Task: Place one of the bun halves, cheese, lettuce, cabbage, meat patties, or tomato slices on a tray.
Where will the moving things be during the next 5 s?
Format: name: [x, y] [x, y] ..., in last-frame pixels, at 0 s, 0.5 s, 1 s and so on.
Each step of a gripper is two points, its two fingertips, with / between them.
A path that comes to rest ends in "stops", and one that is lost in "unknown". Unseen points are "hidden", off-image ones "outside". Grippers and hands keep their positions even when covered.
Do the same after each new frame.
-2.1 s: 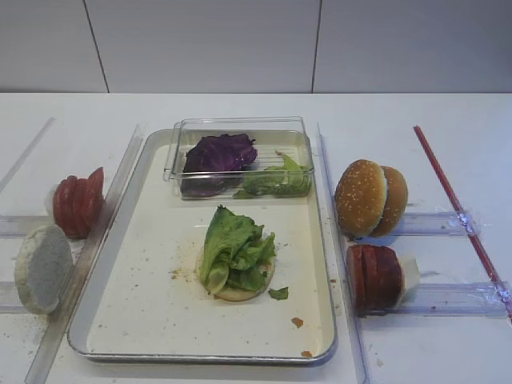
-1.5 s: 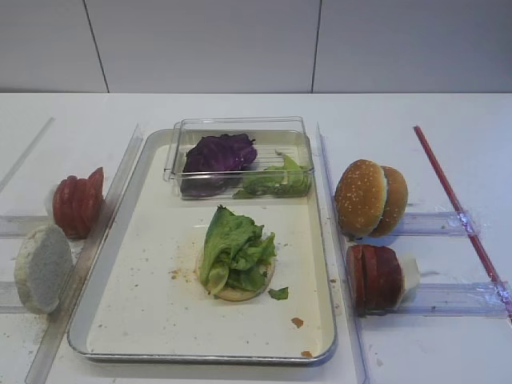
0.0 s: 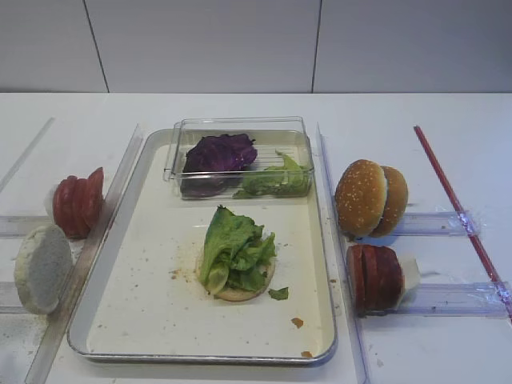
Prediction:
robot's left gripper: outside outside outside/[6, 128] outside/[25, 117] [59, 161]/[92, 162] [69, 171]/[100, 172] [80, 182]/[110, 183] [86, 200]/[115, 201] [81, 198]/[95, 198] [85, 198]/[90, 198] [86, 190]/[91, 190]

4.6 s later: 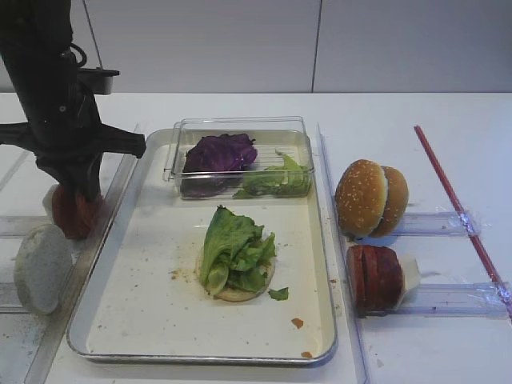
red tomato slice: [90, 199] [95, 189] [87, 180] [95, 174] [142, 184] [200, 206] [233, 218] [244, 229] [237, 241] stops
robot's left gripper: [85, 198]/[90, 198] [87, 187]/[92, 187] [89, 164]/[95, 164] [71, 174]/[77, 174] [133, 175]/[138, 174] [191, 212]/[195, 211] [229, 222]/[232, 221] [241, 230]/[243, 228] [233, 245]/[236, 243] [232, 244]/[235, 241] [225, 244]/[234, 237]

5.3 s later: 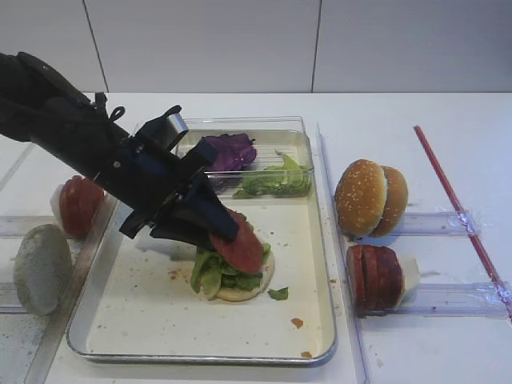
robot's left gripper: [225, 248]/[237, 239] [222, 249]/[240, 235] [213, 230]/[233, 217] [184, 211]/[206, 202] [127, 201]/[152, 198] [69, 170]/[96, 170] outside/[8, 155] outside outside outside outside

